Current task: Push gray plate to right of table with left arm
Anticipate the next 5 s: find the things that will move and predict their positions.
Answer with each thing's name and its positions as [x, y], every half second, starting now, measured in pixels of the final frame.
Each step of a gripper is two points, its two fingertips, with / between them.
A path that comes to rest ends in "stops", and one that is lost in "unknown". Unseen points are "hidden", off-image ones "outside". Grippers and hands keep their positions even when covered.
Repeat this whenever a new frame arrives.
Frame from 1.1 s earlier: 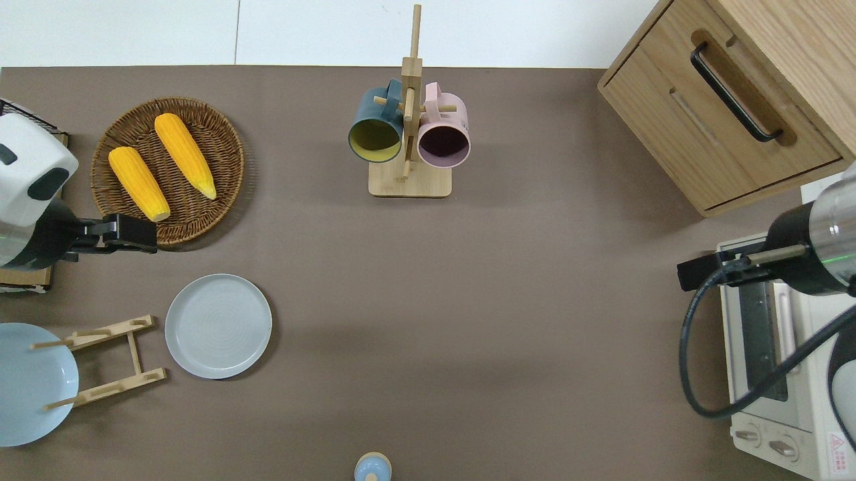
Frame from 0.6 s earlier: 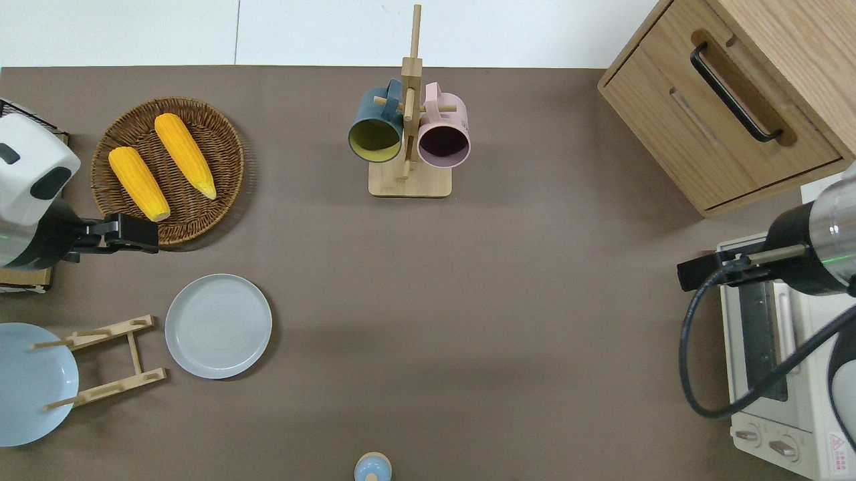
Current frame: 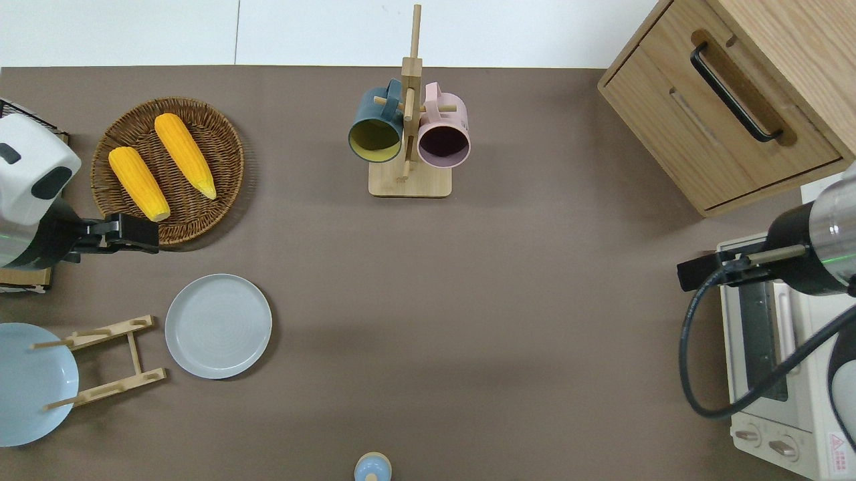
gray plate: [218, 326] [218, 326] [218, 326] [218, 326] [218, 326] [218, 326] [219, 326] [223, 325] [223, 325] [231, 323] [271, 316]
robot's left gripper: [154, 246]/[81, 256] [148, 259]/[76, 269] [133, 300]/[65, 311] [129, 339]/[70, 349] [157, 346]/[104, 356] [181, 336]/[132, 346] [187, 336]/[161, 343] [180, 338]/[176, 340] [179, 338]/[177, 338] [180, 338]/[179, 338] [229, 336]/[228, 337]

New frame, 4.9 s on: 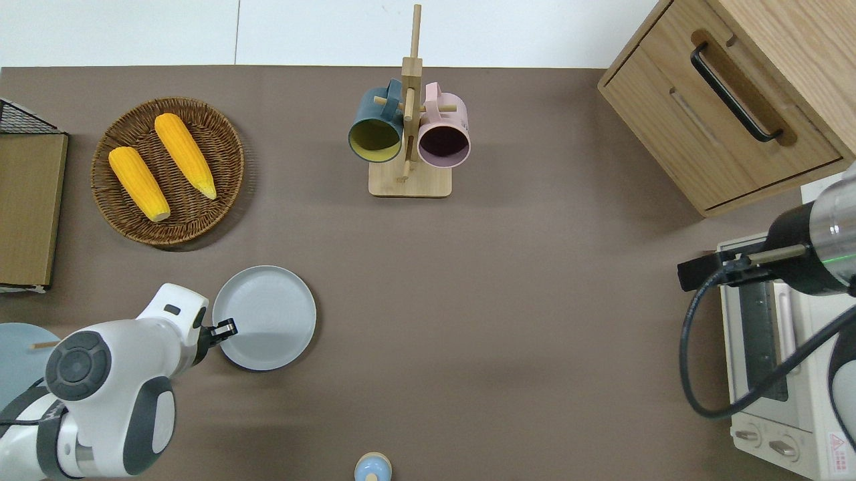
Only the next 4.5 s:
gray plate: [263, 317] [323, 312] [391, 309] [435, 311] [453, 310] stops
robot's left gripper: [222, 335]/[220, 336] [285, 334]/[284, 335] [355, 338]/[354, 339] [402, 343]/[401, 344] [420, 343]/[418, 344] [430, 334]/[412, 352] [436, 324]/[401, 356] [372, 314]/[323, 339] [259, 296]/[196, 307] [181, 276]/[112, 284]

